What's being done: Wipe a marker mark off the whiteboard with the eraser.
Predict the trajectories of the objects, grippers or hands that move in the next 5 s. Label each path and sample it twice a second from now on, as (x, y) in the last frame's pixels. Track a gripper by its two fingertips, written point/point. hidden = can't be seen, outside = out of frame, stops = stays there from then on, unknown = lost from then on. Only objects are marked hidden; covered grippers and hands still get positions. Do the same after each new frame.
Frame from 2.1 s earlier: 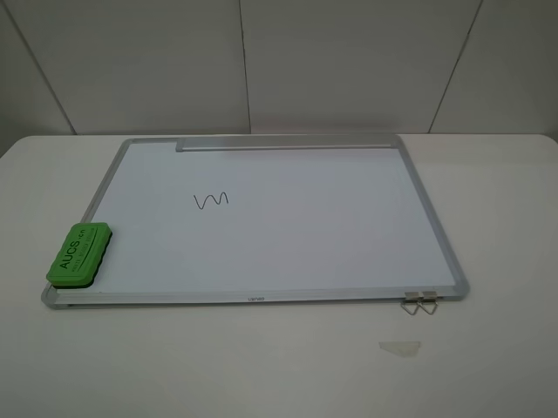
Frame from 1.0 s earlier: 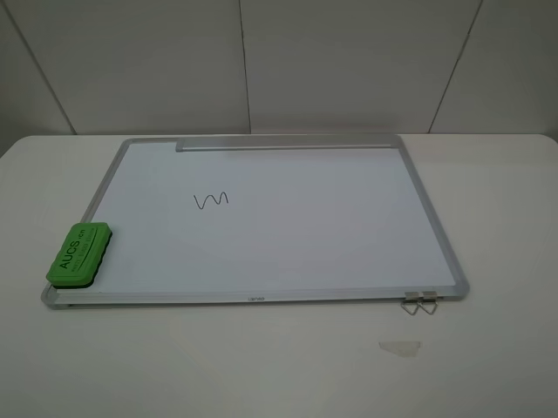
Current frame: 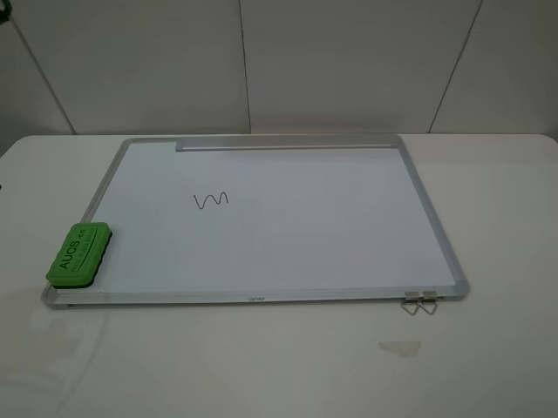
green whiteboard eraser: (79, 255) (79, 255) (79, 255) (79, 255) (80, 255) (80, 255) (81, 258) (76, 249) (84, 204) (136, 144) (205, 153)
black robot gripper: outside (4, 214)/(50, 211) (21, 229)/(83, 227) (44, 245)/(102, 242) (53, 249)/(106, 246) (61, 252)/(109, 249) (62, 254)/(108, 252) (57, 245)/(102, 242) (66, 200)/(111, 198) (120, 138)/(161, 139) (194, 144)/(227, 152)

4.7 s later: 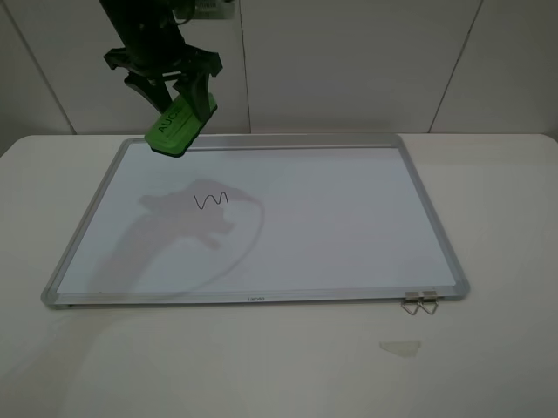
green whiteboard eraser: (181, 124) (224, 176) (223, 192) (215, 192) (207, 191) (195, 191) (201, 197) (219, 204) (196, 197) (167, 190) (191, 197)
black robot gripper: (167, 115)/(205, 120) (214, 166)/(245, 176) (214, 185)/(242, 196) (206, 184)/(234, 195) (198, 183)/(226, 194) (186, 184)/(214, 194) (192, 190)/(220, 202) (210, 196)/(238, 209) (187, 190)/(215, 202) (158, 185)/(188, 194) (181, 191)/(210, 201)

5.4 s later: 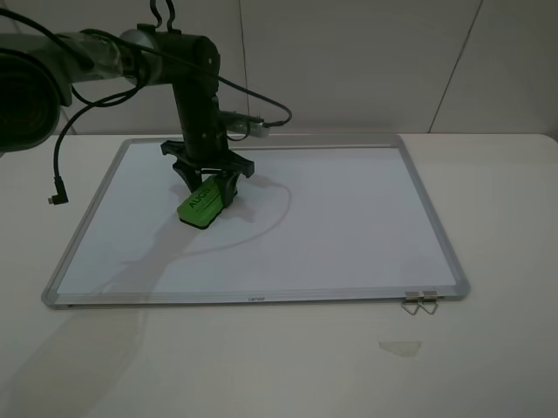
green whiteboard eraser: (208, 201) (206, 169) (141, 200) (103, 244) (79, 267) (80, 261) (83, 266) stops
black robot gripper: (197, 195)/(227, 206) (192, 164)/(229, 170) (126, 195)/(169, 202) (83, 239)/(132, 240) (58, 262)/(108, 260) (59, 257)/(107, 255) (61, 264)/(111, 264) (58, 265)/(110, 264) (40, 245)/(92, 243) outside outside

